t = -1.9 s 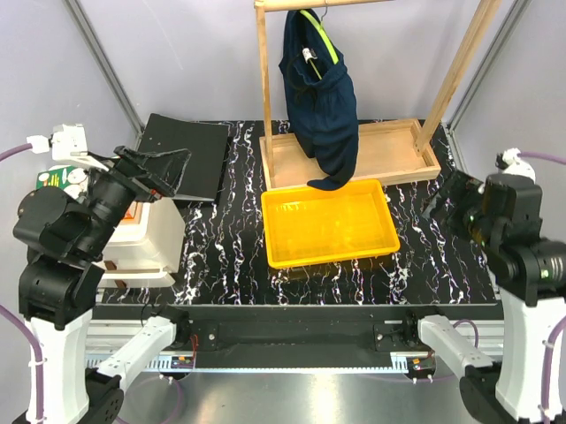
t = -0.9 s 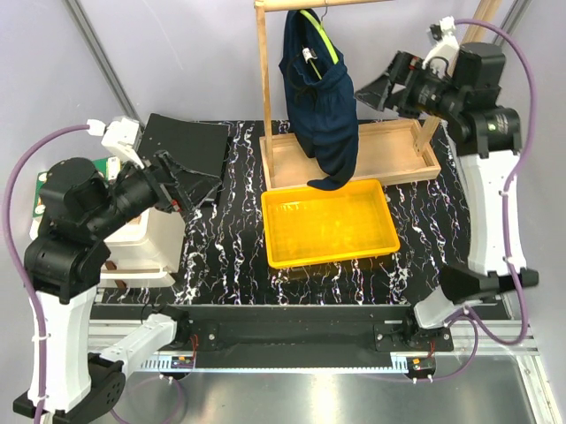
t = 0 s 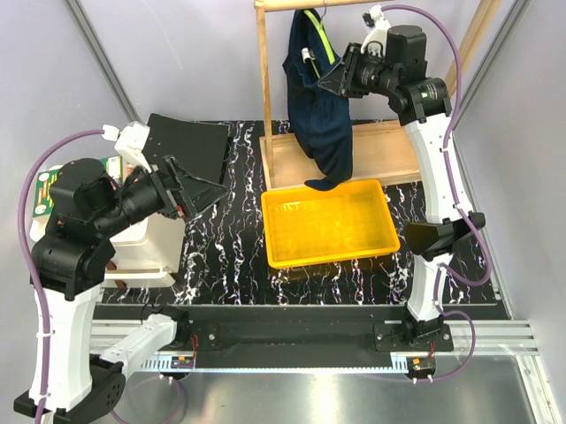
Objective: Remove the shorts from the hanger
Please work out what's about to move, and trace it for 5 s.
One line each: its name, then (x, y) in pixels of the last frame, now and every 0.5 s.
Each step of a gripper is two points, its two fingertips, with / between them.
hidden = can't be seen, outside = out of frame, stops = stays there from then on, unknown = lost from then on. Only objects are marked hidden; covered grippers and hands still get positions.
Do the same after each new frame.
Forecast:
navy blue shorts: (320, 102) (319, 100) (320, 100) (326, 104) (343, 118) (343, 164) (334, 191) (331, 198) (325, 197) (320, 193) (301, 194)
lime green hanger: (319, 48) (318, 44) (319, 40) (328, 29) (345, 44) (325, 96) (309, 125) (303, 135) (297, 134) (290, 130) (282, 135)
robot's left gripper: (205, 186)/(227, 188) (218, 200)/(240, 198) (238, 214)/(255, 220) (234, 217)/(247, 225) (243, 189)/(254, 199) (257, 115)/(262, 132) (292, 105)/(313, 120) (293, 114)/(311, 124) (266, 94)/(296, 112) (295, 93)/(302, 96) (283, 94)/(284, 95)
robot's right gripper: (321, 83)/(326, 84) (317, 75)/(321, 77) (316, 61)/(320, 63) (320, 41)/(323, 44) (337, 64)/(340, 67) (341, 132)/(343, 131) (339, 163)/(338, 162) (339, 170)/(338, 169) (337, 170)/(335, 169) (329, 159)/(327, 159) (326, 136)/(334, 138)

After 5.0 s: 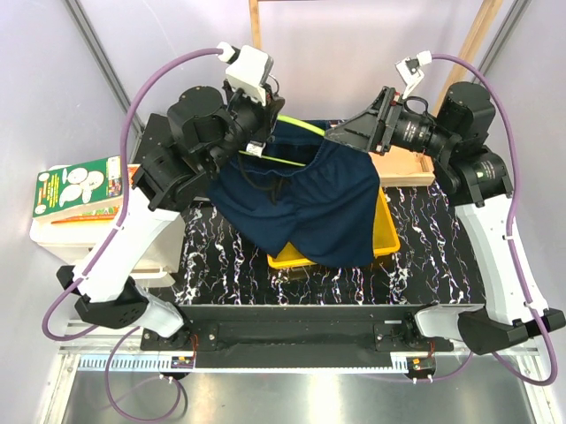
navy blue shorts: (299, 194) (291, 196) (289, 201) (297, 204) (294, 208) (294, 213) (299, 174) (345, 149) (338, 174) (299, 180) (326, 211)
lime green hanger: (281, 135) (273, 136) (269, 145) (268, 151) (277, 144) (305, 135) (286, 160) (212, 199) (214, 201) (216, 202) (219, 206)
robot's left gripper: (281, 97)/(282, 98) (273, 99)/(274, 100) (263, 111)/(264, 111) (249, 107)/(250, 107) (236, 104)/(237, 104) (265, 95)/(265, 94) (236, 113)/(236, 113) (161, 154)/(162, 154) (182, 158)/(182, 158) (186, 161)/(186, 161) (192, 164)/(192, 164)
robot's right gripper: (326, 133)/(337, 137) (315, 133)/(324, 137) (330, 143)/(331, 144) (368, 172)/(369, 173) (373, 187)/(374, 187) (332, 175)/(333, 175) (318, 73)/(319, 73) (362, 31)/(362, 31) (312, 75)/(313, 75) (295, 110)/(296, 110) (377, 143)/(378, 144)

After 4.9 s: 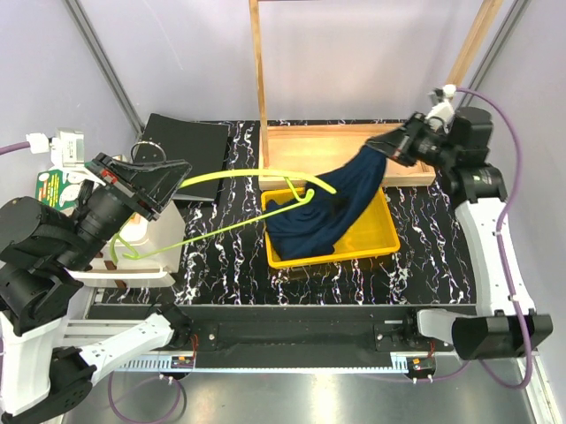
navy blue shorts: (323, 208) (338, 220) (334, 230) (325, 228) stops
lime green hanger: (218, 205) (226, 212) (228, 218) (246, 210) (258, 204) (264, 208) (269, 214) (275, 217) (322, 191) (371, 131) (390, 63)
robot's left gripper: (189, 163)/(190, 163) (205, 173)/(206, 173) (215, 178)/(215, 178) (263, 168)/(263, 168) (276, 172)/(277, 172) (283, 176)/(283, 176) (290, 186)/(290, 187) (293, 179)/(298, 183) (242, 173)/(260, 186) (241, 227)/(257, 236) (243, 227)/(258, 238)
robot's right gripper: (368, 144)/(369, 144) (326, 176)/(326, 176) (310, 206)/(326, 214) (349, 205)/(370, 214) (328, 239)/(339, 235) (339, 242)/(354, 236) (334, 247)/(346, 243) (335, 254)/(336, 254) (358, 242)/(359, 243) (390, 183)/(392, 184) (406, 115)/(409, 116)

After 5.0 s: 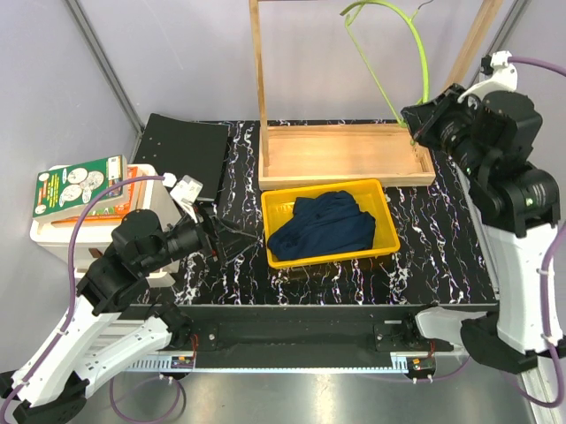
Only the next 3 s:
lime green hanger: (392, 57) (373, 55) (360, 48) (378, 53) (387, 58) stops
robot's left gripper: (243, 227)/(258, 238) (245, 227)/(260, 239) (243, 228)/(258, 240) (243, 230)/(257, 242) (245, 229)/(260, 241) (259, 229)/(274, 238) (258, 231)/(272, 240)
robot's right gripper: (408, 111)/(410, 112) (399, 99)/(401, 100) (391, 84)/(392, 85) (387, 90)/(394, 98) (387, 155)/(412, 171) (334, 233)/(359, 241) (351, 235)/(377, 245)

